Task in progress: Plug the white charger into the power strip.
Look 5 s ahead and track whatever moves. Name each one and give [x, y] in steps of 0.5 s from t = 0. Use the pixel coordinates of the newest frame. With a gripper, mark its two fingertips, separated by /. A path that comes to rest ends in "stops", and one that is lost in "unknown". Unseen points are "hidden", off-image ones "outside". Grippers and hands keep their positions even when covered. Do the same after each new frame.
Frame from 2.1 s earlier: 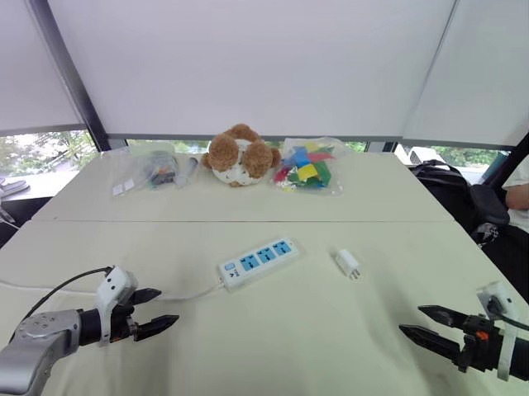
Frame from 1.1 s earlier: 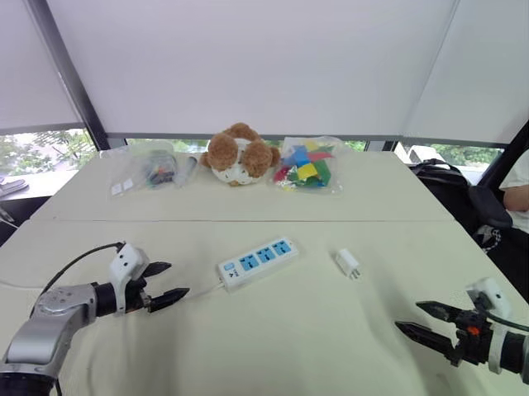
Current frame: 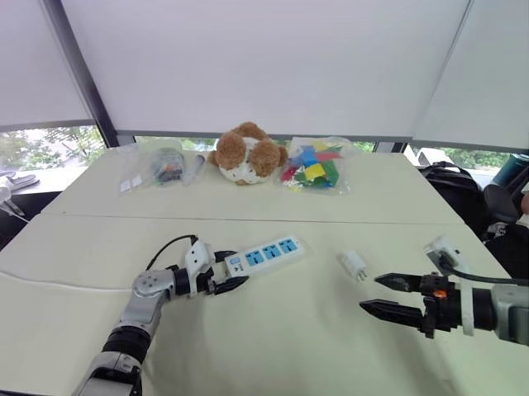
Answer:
white charger: [354, 265] [354, 265] [353, 264] [355, 264] [357, 263] [379, 276] [391, 281] [391, 282] [394, 292] [395, 298] [394, 301]
right gripper: [374, 280]/[359, 304] [378, 259]/[370, 268] [368, 253]/[363, 262] [361, 253]/[356, 265] [354, 254]/[349, 269] [377, 268]/[371, 284] [387, 275]/[380, 295] [386, 276]/[378, 298] [387, 280]/[381, 296] [388, 283]/[384, 296] [387, 289]/[382, 302]

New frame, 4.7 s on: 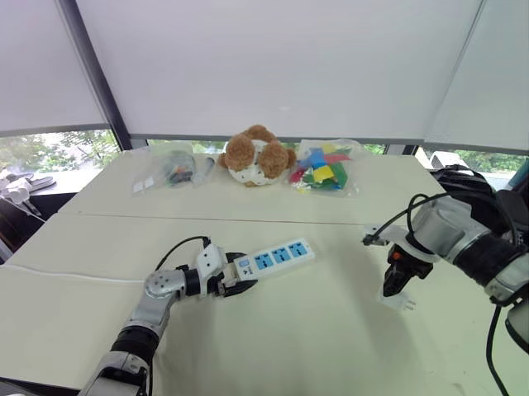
white power strip with blue sockets: [274, 261] [274, 261] [275, 262] [286, 274] [289, 286] [286, 289] [284, 289] [283, 290] [280, 292] [276, 295] [271, 299]
white charger: [395, 299] [394, 302] [372, 271] [339, 243] [327, 254] [320, 268] [314, 271] [313, 276] [311, 280] [306, 283] [301, 287]
left gripper: [247, 255]/[258, 280] [247, 255]/[258, 280] [247, 255]/[257, 281] [258, 259]/[261, 288] [262, 265]/[260, 296] [260, 267]/[257, 299] [259, 267]/[255, 299] [256, 268]/[253, 299] [254, 270]/[250, 301] [250, 274]/[246, 304] [245, 277]/[242, 308]
right gripper: [388, 284]/[384, 297] [386, 293]/[382, 306] [366, 263]/[360, 276] [335, 232]/[328, 244] [324, 242]/[318, 253] [317, 256]/[311, 267] [311, 259]/[305, 271] [310, 264]/[305, 276] [308, 268]/[303, 281] [303, 271]/[298, 285] [299, 274]/[294, 289]

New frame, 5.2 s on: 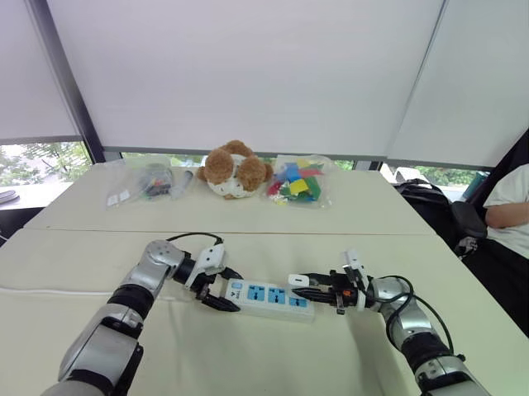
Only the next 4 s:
white power strip with blue sockets: [269, 300] [273, 300] [279, 298] [284, 294] [286, 293] [286, 294] [285, 293] [287, 289] [279, 280]
white charger: [298, 288] [302, 288] [309, 286] [315, 286] [318, 284] [318, 281] [316, 282] [318, 277] [311, 268]
left gripper: [244, 279]/[241, 309] [246, 279]/[244, 310] [254, 277]/[250, 308] [259, 274]/[256, 304] [260, 273]/[257, 304] [260, 273]/[257, 304] [259, 273]/[257, 305] [256, 269]/[255, 302] [226, 262]/[231, 293]
right gripper: [297, 276]/[292, 290] [299, 276]/[294, 290] [307, 276]/[301, 289] [302, 271]/[296, 298] [301, 264]/[297, 288] [300, 267]/[298, 281] [303, 266]/[302, 285] [337, 265]/[334, 304] [379, 290]/[370, 324]

